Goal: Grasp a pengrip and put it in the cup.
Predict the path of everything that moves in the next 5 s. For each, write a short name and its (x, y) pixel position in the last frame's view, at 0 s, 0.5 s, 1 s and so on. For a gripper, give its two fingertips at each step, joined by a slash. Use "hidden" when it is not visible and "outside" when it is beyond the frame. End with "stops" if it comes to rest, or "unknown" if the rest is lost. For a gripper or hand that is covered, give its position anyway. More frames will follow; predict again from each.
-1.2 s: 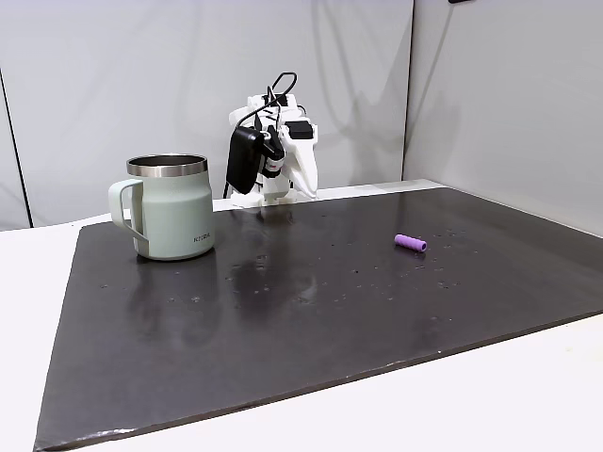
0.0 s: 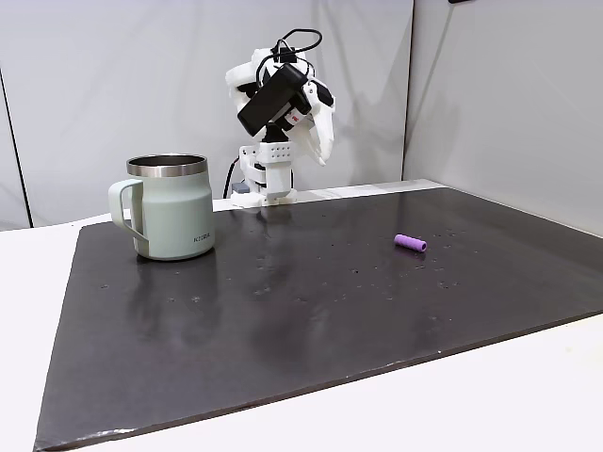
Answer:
purple pen grip: (410, 243) (410, 243) (410, 243) (410, 243) (410, 243) (406, 244) (389, 231) (329, 174) (229, 108) (155, 124) (155, 157)
white robot gripper: (321, 165)/(325, 162) (339, 180)/(344, 177) (361, 190)/(367, 187) (376, 213)/(391, 210) (384, 236)/(407, 230) (395, 252)/(414, 244) (388, 239)/(397, 232) (325, 180)/(335, 175) (222, 109)/(233, 108) (145, 117)/(159, 119) (140, 123)/(168, 128)

